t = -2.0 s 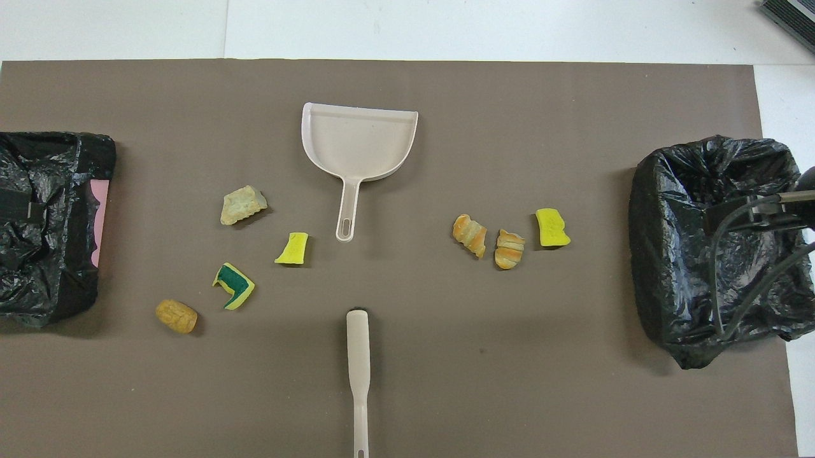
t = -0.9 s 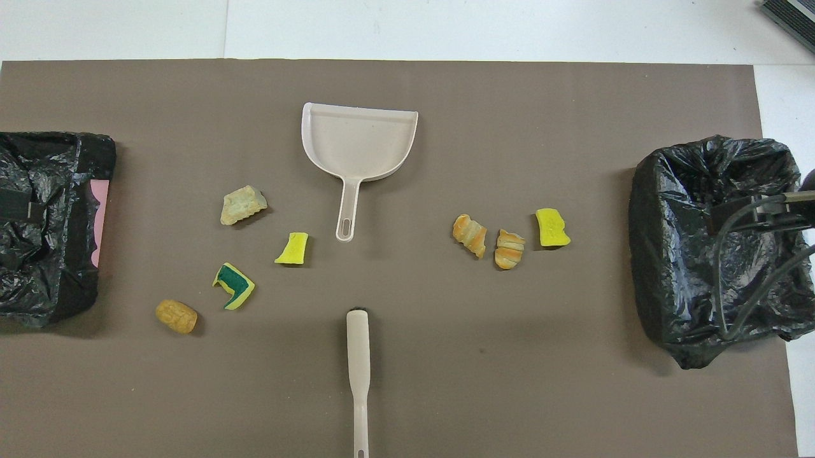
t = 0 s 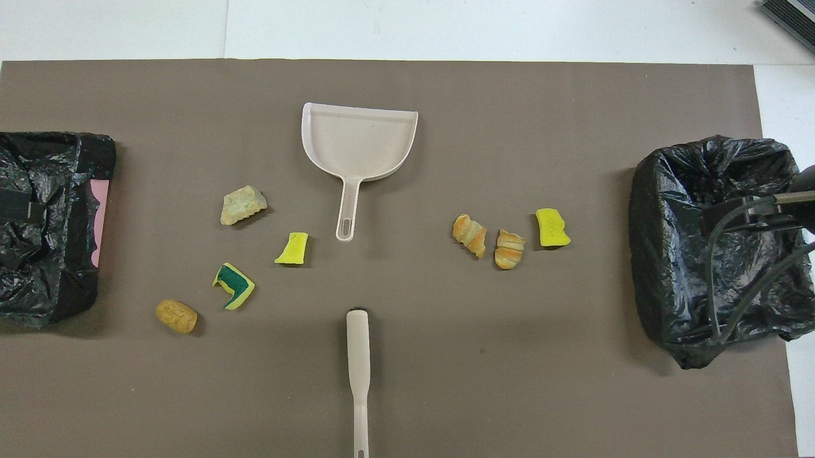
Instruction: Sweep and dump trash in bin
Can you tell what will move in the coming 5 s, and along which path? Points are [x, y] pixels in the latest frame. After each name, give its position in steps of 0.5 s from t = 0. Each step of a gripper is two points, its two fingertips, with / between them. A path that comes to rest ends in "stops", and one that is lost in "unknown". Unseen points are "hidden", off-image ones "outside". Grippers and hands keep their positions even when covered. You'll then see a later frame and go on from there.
beige dustpan: [358, 155] [358, 155] [358, 155] [358, 155] [358, 155] [358, 155] [358, 155] [358, 155] [361, 155] [381, 137] [408, 123]
beige hand brush: [359, 382] [359, 382] [359, 382] [359, 382] [359, 382] [359, 382] [359, 382] [359, 382] [359, 382] [358, 380] [308, 368]
robot's left gripper: [31, 213]/outside [30, 213]/outside [29, 215]/outside [57, 222]/outside [216, 282]/[145, 276] [317, 349]/[256, 344] [356, 401]/[300, 396] [378, 424]/[327, 421] [377, 423]/[332, 422] [363, 420]/[350, 420] [321, 401]/[307, 403]
robot's right gripper: [779, 222]/[705, 227] [772, 220]/[699, 225] [708, 185]/[643, 194] [612, 172]/[555, 182] [509, 179]/[456, 181] [425, 194]/[375, 187] [379, 206]/[332, 198] [370, 213]/[328, 209] [368, 208]/[344, 206] [380, 192]/[364, 190] [430, 170]/[413, 171]

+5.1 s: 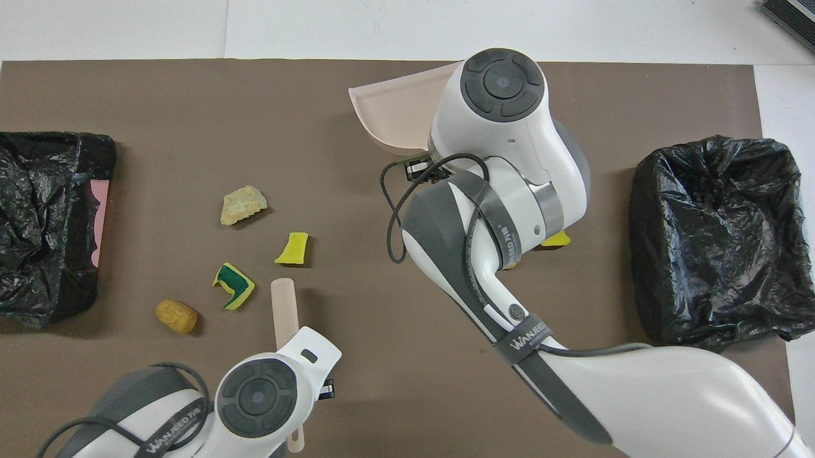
beige dustpan: [415, 121] [407, 180] [397, 224] [389, 263] [387, 266] [382, 261] [378, 260] stops
beige hand brush: [289, 364] [203, 350] [173, 352] [162, 359] [193, 322] [238, 297] [299, 307] [330, 300] [277, 260] [213, 218] [196, 206]
pale pastry chunk: [243, 205] [243, 205] [243, 205] [243, 205] [243, 205] [249, 199] [258, 198] stops
brown nugget: [177, 316] hidden hidden hidden [220, 288] [259, 265] [322, 272] [357, 263] [362, 258] stops
green and yellow sponge piece: [233, 285] [233, 285] [233, 285] [233, 285] [241, 282] [279, 275] [340, 288] [374, 285] [379, 281] stops
small yellow sponge piece: [293, 249] [293, 249] [293, 249] [293, 249] [293, 249] [309, 243] [346, 254] [380, 243] [386, 238] stops
robot's left gripper: [302, 394]/[287, 397] [219, 377]/[204, 382] [172, 380]/[156, 388] [176, 386]/[161, 394] [214, 345]/[200, 352] [255, 320]/[241, 324] [303, 339]/[290, 338] [341, 333]/[327, 332] [286, 295]/[272, 295] [195, 245]/[181, 242] [186, 238]/[174, 233]
robot's right gripper: [450, 173]/[432, 177] [472, 202]/[461, 215] [463, 240]/[459, 256] [447, 254]/[447, 270] [447, 251]/[446, 268] [442, 249]/[441, 265] stops

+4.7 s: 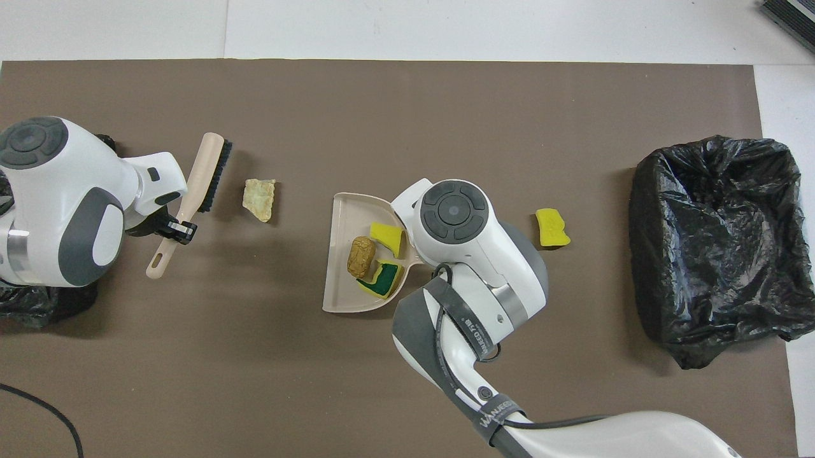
beige dustpan: [376, 254] [376, 254] [376, 254] [380, 255] [393, 256] [430, 246] [520, 228] [637, 219] [731, 226] [790, 232] [806, 246]
beige hand brush: [191, 202] [204, 212] [261, 254] [314, 290] [312, 288] [322, 301] [355, 369] [365, 396] stops
pale pastry chunk: [260, 198] [263, 201] [307, 238] [357, 266] [366, 265] [401, 257] [487, 241] [600, 233] [698, 239] [742, 246] [715, 252]
brown nugget: [362, 256] [362, 256] [364, 256] [382, 260] [393, 258] [430, 247] [518, 230] [633, 221] [736, 228] [786, 235] [757, 243]
green and yellow sponge piece: [379, 279] [379, 279] [381, 279] [391, 280] [405, 279] [445, 268] [534, 252] [647, 246] [746, 255] [802, 260] [768, 275]
small yellow sponge piece: [387, 237] [387, 237] [388, 237] [396, 238] [404, 234] [439, 222] [524, 203] [636, 192] [739, 196] [800, 200] [784, 218]
robot's left gripper: [181, 237]/[169, 233] [188, 243]/[177, 237] [249, 286]/[239, 278] [305, 321]/[294, 316] [314, 317]/[301, 316] [333, 324]/[320, 325] [364, 394]/[351, 396] [376, 436]/[363, 438] [378, 436]/[364, 438] [388, 428]/[352, 432] [370, 333]/[319, 331]
robot's right gripper: [441, 249]/[439, 264] [441, 249]/[439, 265] [442, 250]/[440, 265] [447, 250]/[445, 266] [459, 245]/[459, 260] [501, 223]/[502, 239] [593, 202]/[597, 219] [714, 194]/[718, 211] outside outside outside

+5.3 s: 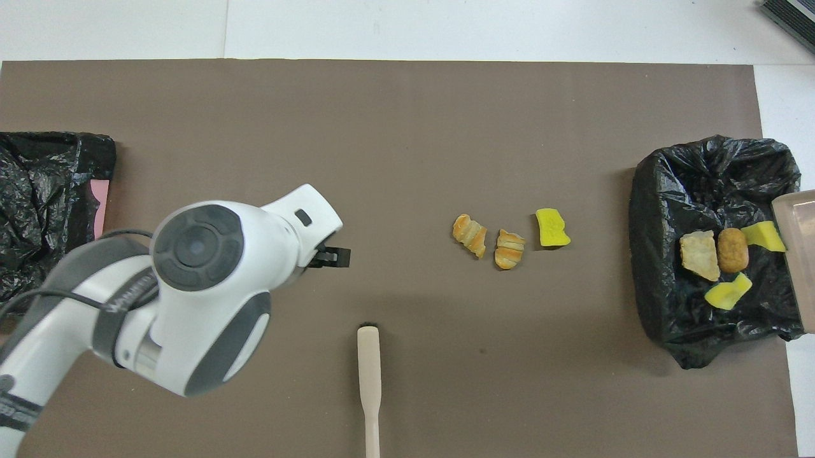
beige dustpan: [812, 258] [788, 240] [690, 219] [599, 193] [512, 165] [448, 165] [403, 165] [385, 167] [374, 176] stops
robot's left gripper: [332, 256]/[277, 252] [207, 194]/[137, 189] [121, 210]/[43, 198] [102, 217]/[24, 207] [97, 218]/[18, 208] [97, 218]/[18, 208] [97, 218]/[18, 208] [96, 218]/[17, 208] [96, 218]/[17, 208] [96, 218]/[17, 208] [137, 200]/[61, 186]
robot's right gripper: outside outside [796, 202]/[797, 223] [658, 212]/[651, 229] [562, 216]/[547, 225] [470, 218]/[454, 220] [398, 219]/[381, 218] [383, 219]/[367, 217] [382, 226]/[358, 223] [389, 279]/[339, 279] [394, 351]/[343, 354]

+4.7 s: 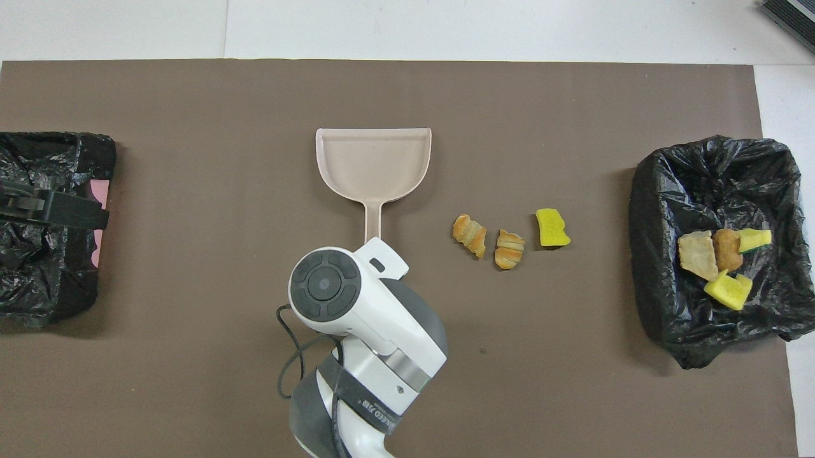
beige dustpan: [373, 178] [373, 178] [373, 178] [373, 178] [373, 178] [373, 178] [374, 170] [371, 166] [384, 212] [387, 240] [386, 253]
beige hand brush: [369, 397] [369, 397] [369, 397] [369, 397] [371, 395] [403, 366] [463, 318] [555, 261] [590, 257] [558, 271] [483, 285]
striped croissant piece: [470, 235] [470, 235] [470, 235] [470, 235] [470, 235] [470, 235] [470, 235] [470, 235] [474, 241] [466, 244] [408, 271]
striped croissant piece: [509, 249] [509, 249] [509, 249] [509, 249] [509, 249] [509, 249] [509, 249] [509, 249] [509, 249] [496, 255] [442, 273]
yellow sponge piece: [551, 228] [551, 228] [551, 228] [551, 228] [551, 228] [551, 228] [551, 228] [551, 228] [551, 228] [526, 233] [456, 243]
robot's left gripper: [98, 218]/[19, 208] [191, 191]/[120, 177] [319, 198]/[261, 190] [393, 232]/[344, 227] [392, 247]/[346, 242] [385, 237]/[353, 235] [373, 230]/[357, 228] [339, 229]/[325, 220] [324, 247]/[318, 232] [317, 265]/[313, 250] [318, 283]/[314, 267]
robot's right gripper: [386, 306]/[336, 308] [399, 380]/[347, 383] [402, 441]/[351, 446] [396, 444]/[354, 448] [379, 439]/[366, 439] [402, 403]/[389, 401] [467, 349]/[454, 346] [554, 290]/[540, 289] [606, 281]/[592, 282] [575, 298]/[563, 300] [492, 311]/[480, 313]

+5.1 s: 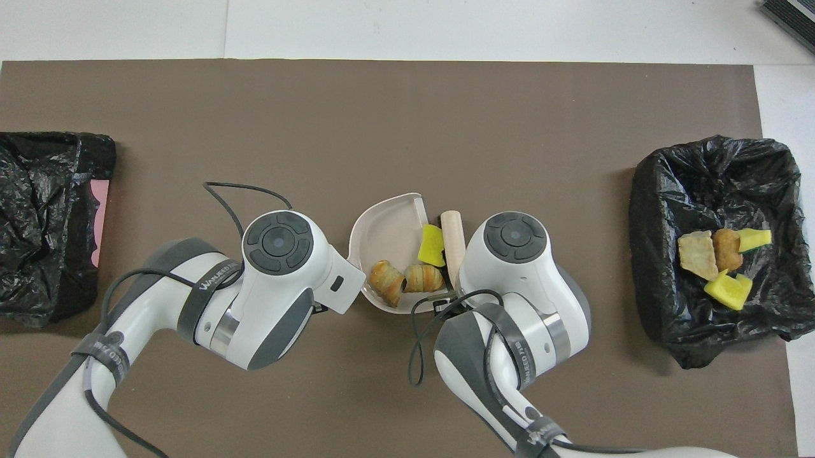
beige dustpan: [386, 256] [375, 253] [363, 249] [304, 231] [183, 203] [78, 205] [11, 223] [3, 248] hidden hidden hidden
beige hand brush: [461, 288] [462, 286] [470, 288] [438, 320] [389, 362] [383, 369] [379, 376] [376, 384] stops
striped croissant piece: [387, 281] [369, 277] [353, 270] [295, 253] [178, 230] [68, 234] [3, 238] hidden hidden hidden hidden
striped croissant piece: [423, 279] [405, 280] [387, 276] [331, 261] [219, 239] [98, 239] [25, 240] hidden hidden hidden [8, 263]
yellow sponge piece: [433, 246] [418, 248] [404, 245] [348, 228] [235, 202] [103, 199] [23, 198] hidden hidden [10, 224] [15, 223]
robot's left gripper: [317, 283]/[314, 268] [310, 280]/[307, 264] [286, 268]/[283, 253] [234, 244]/[233, 227] [80, 227]/[78, 208] outside outside outside outside outside outside
robot's right gripper: [471, 317]/[459, 319] [454, 325]/[442, 327] [497, 315]/[484, 318] [450, 359]/[436, 361] [401, 402]/[387, 404] [394, 407]/[380, 408] [392, 409]/[372, 411] [413, 379]/[360, 381] [494, 296]/[433, 303] [591, 226]/[530, 237] [697, 204]/[631, 207]

